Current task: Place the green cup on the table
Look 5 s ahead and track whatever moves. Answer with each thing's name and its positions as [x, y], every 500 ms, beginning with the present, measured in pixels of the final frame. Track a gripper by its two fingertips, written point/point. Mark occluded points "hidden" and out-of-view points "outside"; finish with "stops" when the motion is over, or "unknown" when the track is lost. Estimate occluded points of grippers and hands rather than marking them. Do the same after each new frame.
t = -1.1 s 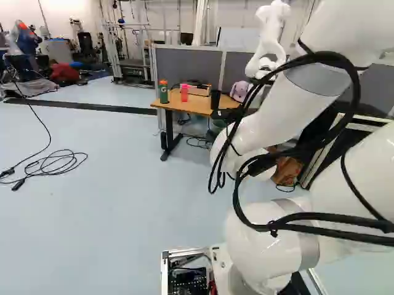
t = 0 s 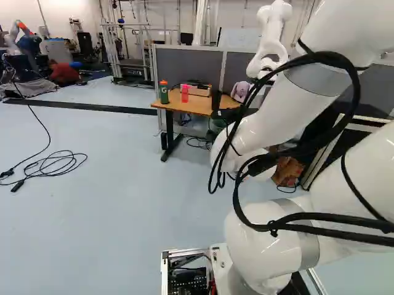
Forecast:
green cup: [222, 130] [222, 130] [222, 130] [222, 130] [220, 127] [219, 124] hidden hidden hidden [233, 122] [233, 123]
black robot gripper: [211, 132]/[233, 133] [211, 132]/[233, 133] [211, 132]/[233, 133] [211, 132]/[233, 133] [209, 130]/[231, 132] [208, 127]/[230, 129] [212, 122]/[232, 125] [218, 119]/[238, 121] [222, 117]/[241, 119] [224, 119]/[241, 121] [225, 121]/[242, 124]

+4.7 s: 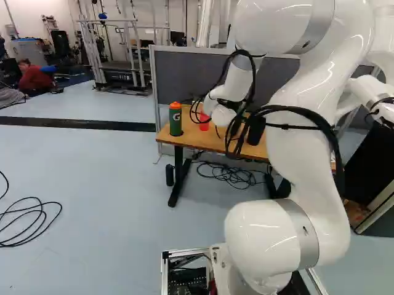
black robot gripper: [224, 120]/[241, 122] [225, 122]/[242, 125] [225, 124]/[243, 126] [222, 124]/[245, 127] [221, 121]/[247, 125] [221, 117]/[248, 121] [222, 114]/[248, 117] [222, 112]/[249, 116] [223, 110]/[250, 114] [223, 110]/[251, 114] [223, 115]/[253, 119]

